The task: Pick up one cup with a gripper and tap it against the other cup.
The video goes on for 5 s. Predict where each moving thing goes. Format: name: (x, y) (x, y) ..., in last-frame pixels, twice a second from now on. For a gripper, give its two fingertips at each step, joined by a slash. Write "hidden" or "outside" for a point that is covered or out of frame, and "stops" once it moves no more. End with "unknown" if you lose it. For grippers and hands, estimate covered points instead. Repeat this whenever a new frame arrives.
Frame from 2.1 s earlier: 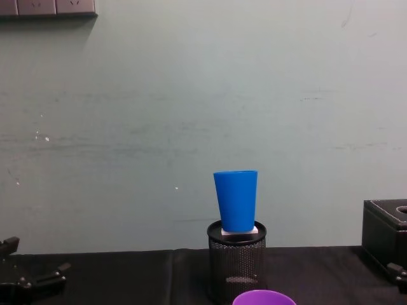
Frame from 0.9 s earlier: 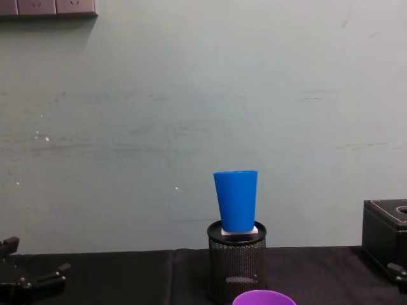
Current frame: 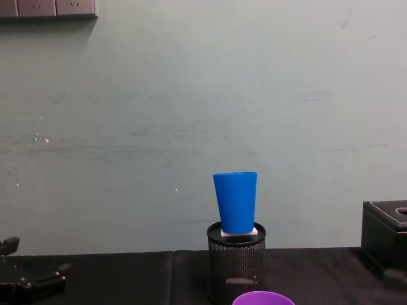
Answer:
purple plastic cup: (264, 299) (264, 299) (254, 297) (260, 297) (260, 297) (259, 298) (257, 295) (258, 278) (259, 262) (259, 248) (259, 248)
robot's right gripper: outside/(384, 281) outside outside outside/(276, 297) outside/(269, 290) outside/(268, 293) outside/(265, 296) (242, 281)/(263, 256) (245, 232)/(266, 211) (246, 229)/(267, 209) (245, 228)/(267, 208)

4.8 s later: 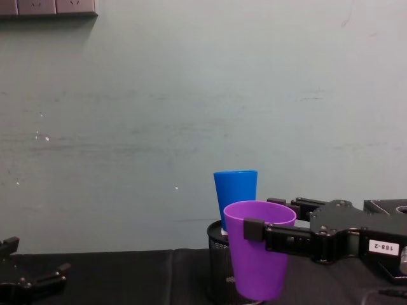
purple plastic cup: (259, 248) (259, 248) (259, 248) (259, 248) (259, 248) (259, 248) (259, 248) (259, 248) (259, 248) (258, 245) (253, 229)
robot's right gripper: (245, 229)/(267, 209) (245, 228)/(267, 208) (245, 228)/(267, 208) (246, 228)/(267, 208) (245, 228)/(267, 208) (245, 228)/(267, 208) (245, 228)/(267, 208) (245, 228)/(267, 208) (245, 228)/(267, 208) (246, 229)/(267, 209) (241, 211)/(264, 199)

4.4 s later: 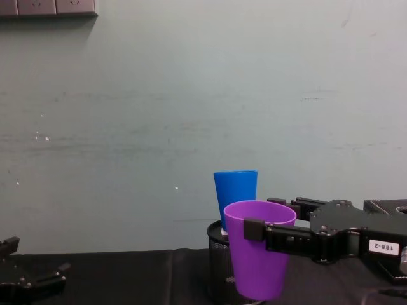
purple plastic cup: (259, 248) (254, 232) (249, 216) (244, 203) (243, 199) (242, 194) stops
robot's right gripper: (245, 228)/(267, 208) (242, 217)/(265, 202) (237, 192)/(260, 185) (230, 179)/(253, 174) (229, 173)/(252, 168) (228, 168)/(251, 163) stops

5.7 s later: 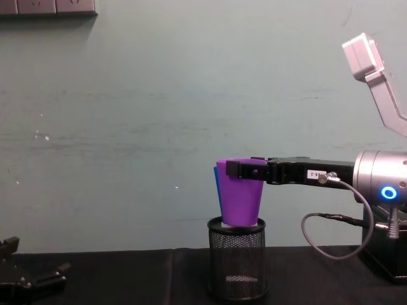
purple plastic cup: (241, 192) (241, 192) (241, 192) (241, 192) (236, 203) (229, 216) (232, 225) (244, 244) (255, 279) (258, 291) (259, 298)
robot's right gripper: (228, 168)/(251, 164) (228, 168)/(251, 164) (228, 168)/(251, 164) (228, 168)/(251, 164) (228, 168)/(251, 164) (220, 180)/(242, 175) (218, 204)/(242, 195) (229, 221)/(252, 207) (237, 282)/(262, 260) outside/(271, 301) outside/(271, 302)

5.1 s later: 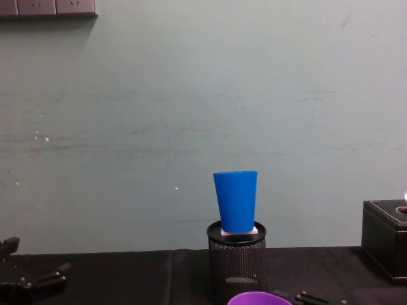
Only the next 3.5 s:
robot's right gripper: outside/(271, 302) outside/(276, 298) (248, 293)/(286, 263) (313, 269)/(361, 253) (324, 282)/(374, 265) stops

